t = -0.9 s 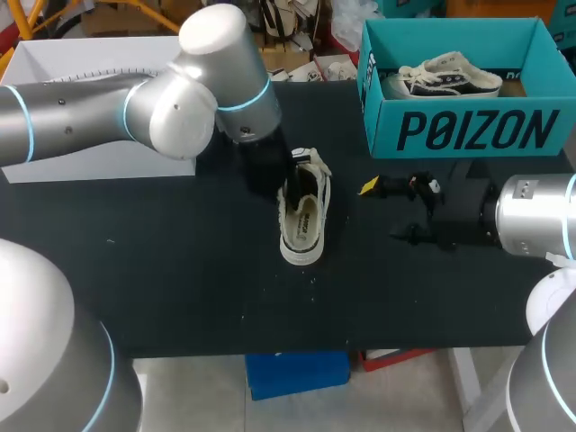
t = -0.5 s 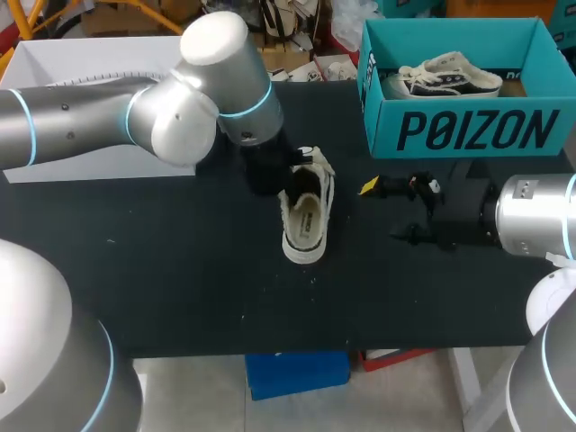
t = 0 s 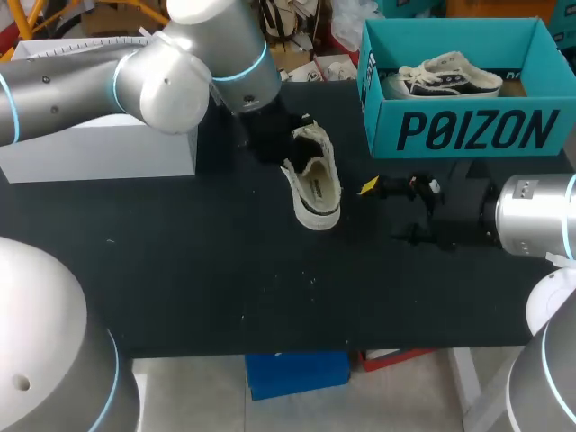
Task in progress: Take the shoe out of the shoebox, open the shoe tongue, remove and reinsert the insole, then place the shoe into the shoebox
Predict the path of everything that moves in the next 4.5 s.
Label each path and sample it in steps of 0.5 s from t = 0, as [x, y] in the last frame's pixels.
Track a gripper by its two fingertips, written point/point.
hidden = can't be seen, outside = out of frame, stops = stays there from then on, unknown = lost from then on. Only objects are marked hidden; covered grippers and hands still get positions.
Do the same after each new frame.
black and white sneaker: [311, 175] [290, 126] [221, 89] [165, 71] [128, 81] [90, 90] [72, 99] [81, 109] [88, 121] [94, 134]
robot's left gripper: [295, 167]/[294, 168] [275, 120]/[274, 121] [220, 77]/[220, 78] [151, 75]/[151, 76] [106, 76]/[105, 77] [69, 95]/[69, 96] [66, 107]/[66, 109] [79, 119]/[79, 120] [89, 122]/[87, 129] [97, 101]/[94, 114]

